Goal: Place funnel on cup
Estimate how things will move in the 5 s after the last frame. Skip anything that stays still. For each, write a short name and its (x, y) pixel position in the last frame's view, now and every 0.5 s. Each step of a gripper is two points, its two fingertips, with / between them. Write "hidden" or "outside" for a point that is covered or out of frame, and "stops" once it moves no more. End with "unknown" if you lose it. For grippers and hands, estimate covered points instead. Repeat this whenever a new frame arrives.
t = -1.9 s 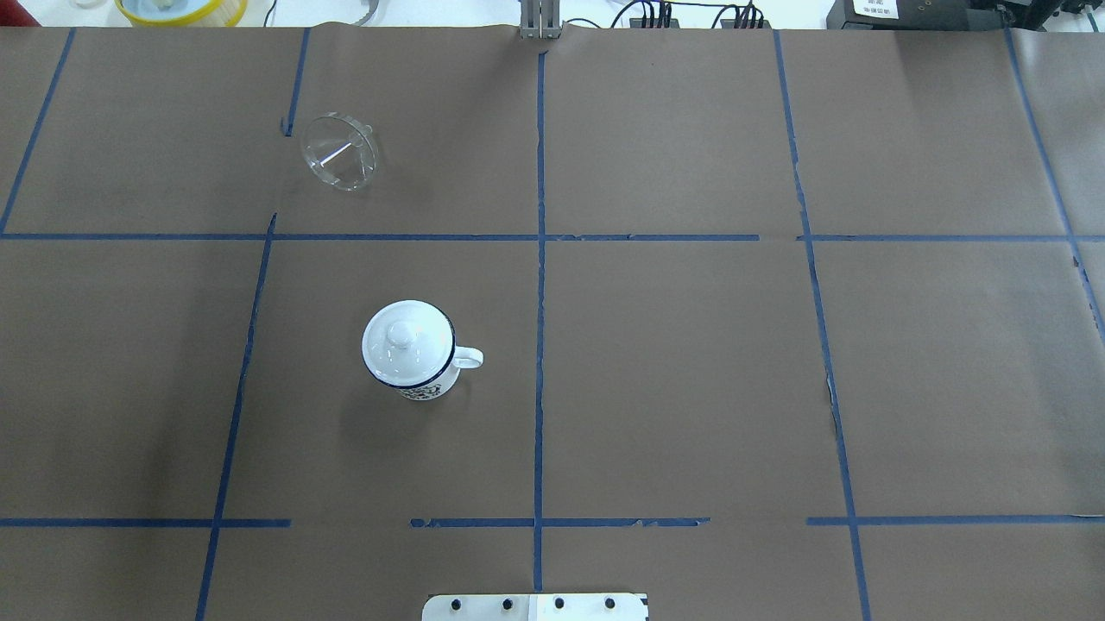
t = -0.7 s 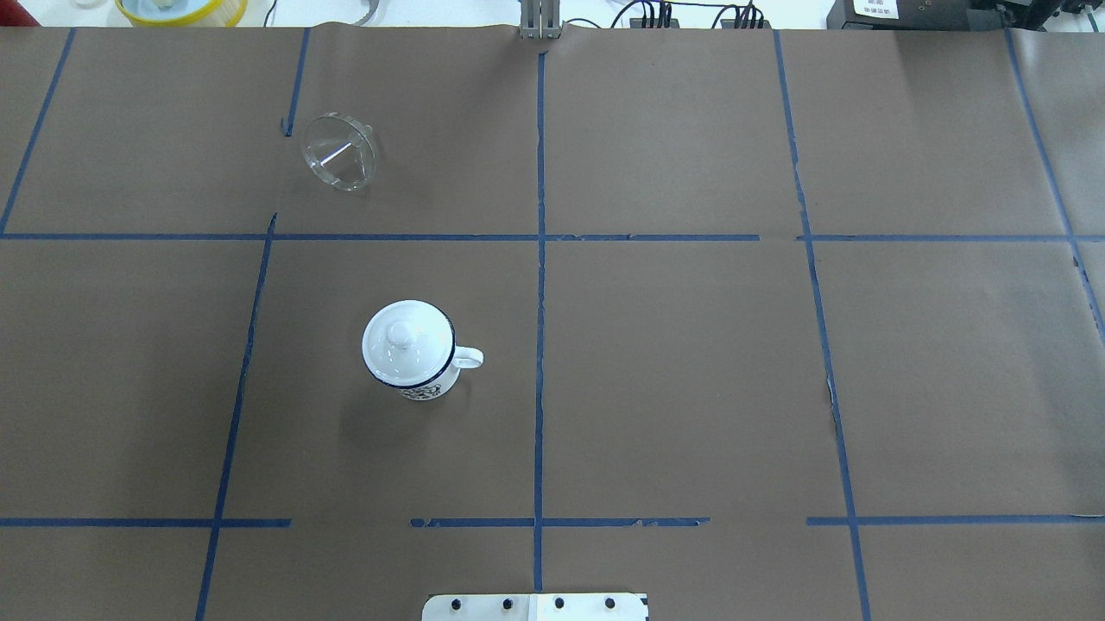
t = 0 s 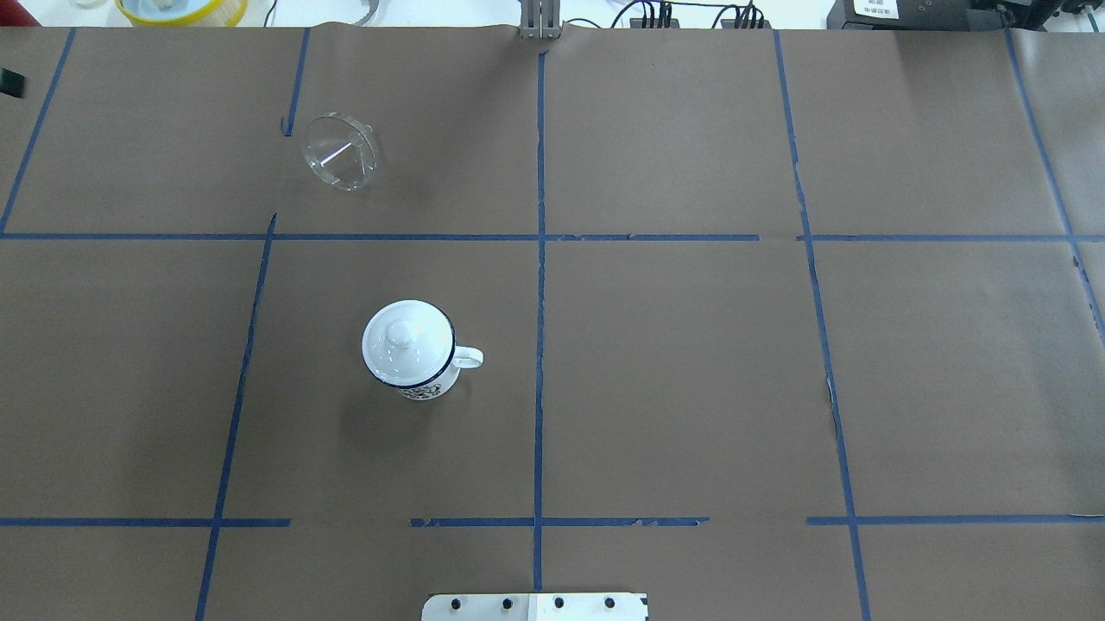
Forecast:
robot's left gripper: (12, 104)/(74, 110) (272, 220)/(341, 209) (378, 305)/(453, 290) (380, 331)/(453, 316) (373, 332)/(446, 318) (367, 335)/(440, 321) (365, 337)/(438, 323) (370, 346)/(442, 333) (388, 345)/(430, 338) stops

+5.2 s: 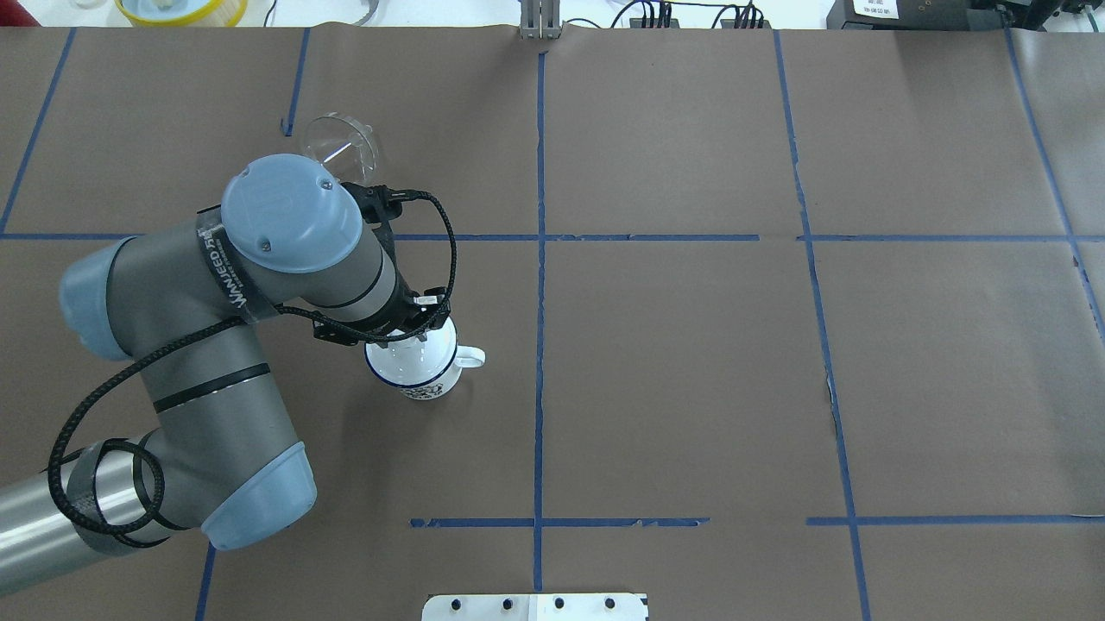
white round lid with knob: (409, 340) (408, 332) (351, 325) (248, 319) (265, 325) (277, 339) (285, 353) (294, 367) stops
robot's left gripper: (388, 340)/(424, 334) (393, 338)/(421, 333) (358, 285)/(388, 279) (214, 303)/(247, 302) (239, 319)/(267, 318) (270, 351)/(296, 350) (273, 361)/(298, 361) (274, 364)/(299, 364) (262, 353)/(322, 351) (275, 249)/(336, 213) (329, 189)/(356, 132)

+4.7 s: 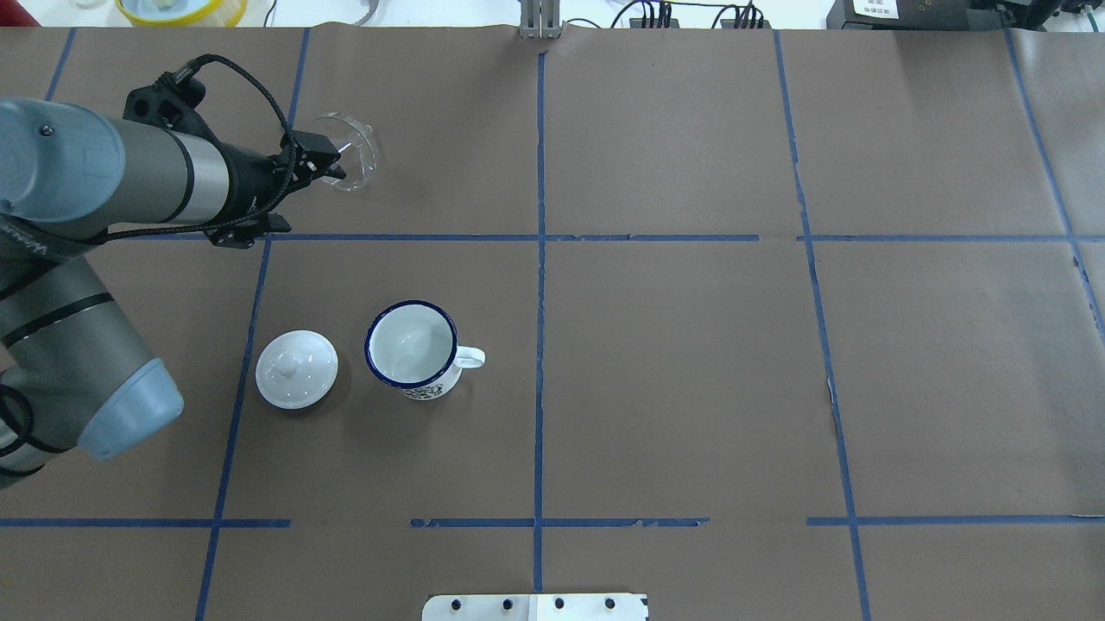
clear glass funnel: (342, 152) (342, 152) (342, 152) (344, 147) (347, 141) (359, 126) (387, 109) (400, 130) (403, 197) hidden hidden
robot's left gripper: (292, 222)/(342, 174) (337, 179)/(357, 121) (340, 166)/(351, 108) (332, 138)/(339, 83) (339, 112)/(341, 94) (350, 85)/(351, 83) (391, 60)/(391, 57) (412, 75)/(414, 71) (440, 172)/(442, 170) (454, 271)/(457, 269) (450, 298)/(453, 297)

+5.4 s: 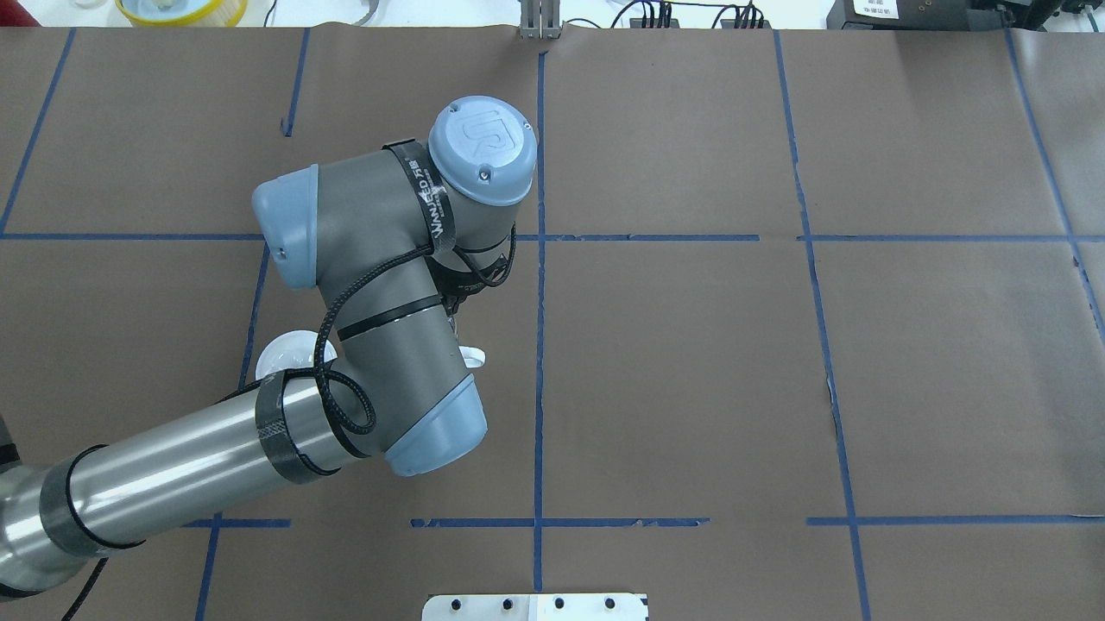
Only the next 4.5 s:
robot's left gripper: (446, 310)/(449, 309) (446, 316)/(449, 315) (434, 321)/(456, 311) (395, 316)/(462, 286) (244, 211)/(332, 202) outside/(67, 110) outside outside outside outside

